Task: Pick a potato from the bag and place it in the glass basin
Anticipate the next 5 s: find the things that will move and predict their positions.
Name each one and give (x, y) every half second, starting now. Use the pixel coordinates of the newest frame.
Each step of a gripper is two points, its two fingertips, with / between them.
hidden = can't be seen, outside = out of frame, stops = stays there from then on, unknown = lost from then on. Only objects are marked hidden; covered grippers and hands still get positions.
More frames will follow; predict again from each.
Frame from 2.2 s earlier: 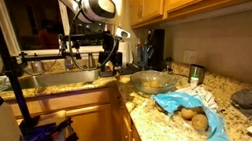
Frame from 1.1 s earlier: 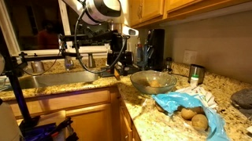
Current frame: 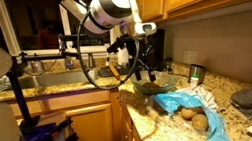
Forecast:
gripper: (153, 80)/(140, 80) (163, 82)/(148, 81) (183, 91)/(164, 88) (197, 100)/(174, 93) (203, 99)/(179, 90) (209, 105)/(184, 95) (213, 113)/(186, 100) (212, 114)/(186, 101) (212, 120)/(186, 106) (215, 122)/(189, 109) (221, 123)/(193, 111)

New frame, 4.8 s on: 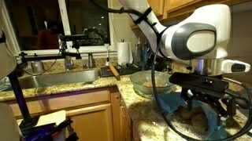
gripper: (218, 123)/(191, 111) (223, 124)/(194, 112) (222, 127)/(194, 115) (222, 122)/(195, 111) (222, 121)/(196, 110) (215, 121)/(200, 114) (209, 124)/(189, 114) (208, 123)/(187, 113) (204, 123)/(185, 113) (202, 123)/(181, 112) (205, 126)/(183, 114)

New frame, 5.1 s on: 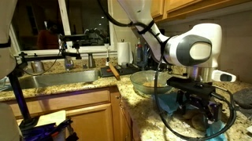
gripper: (206, 127)/(184, 115) (210, 131)/(188, 117) (203, 131)/(186, 120) (199, 128)/(189, 121) (199, 128)/(188, 121) (205, 128)/(187, 117) (200, 126)/(193, 121) (199, 125)/(194, 122) (201, 120)/(200, 119) (204, 118)/(203, 117) (205, 119)/(203, 118)

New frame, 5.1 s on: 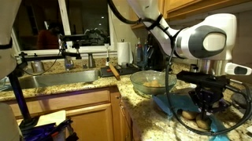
gripper: (205, 119)/(203, 118) (205, 117)/(204, 116) (205, 117)/(204, 116) (209, 119)/(200, 115) (210, 122)/(197, 115) (212, 122)/(196, 114) (214, 123)/(196, 114) (214, 123)/(196, 114) (214, 124)/(197, 115) (210, 122)/(199, 116) (211, 119)/(202, 115)

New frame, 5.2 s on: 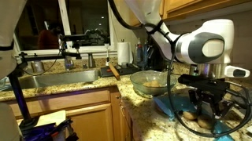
gripper: (213, 122)/(199, 115) (222, 125)/(197, 113) (222, 127)/(199, 115) (223, 127)/(199, 115) (221, 129)/(198, 117) (214, 129)/(201, 122) (213, 127)/(207, 124) (218, 125)/(210, 121) (225, 125)/(204, 115) (223, 121)/(198, 110) (222, 122)/(198, 111)

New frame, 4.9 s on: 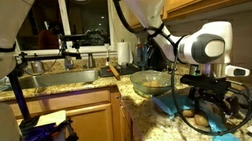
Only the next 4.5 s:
gripper: (222, 121)/(198, 111) (219, 123)/(198, 112) (220, 123)/(197, 111) (214, 121)/(199, 114) (216, 123)/(198, 113) (212, 122)/(198, 114) (207, 115)/(205, 114) (210, 119)/(199, 114) (217, 123)/(195, 111) (217, 123)/(194, 111)

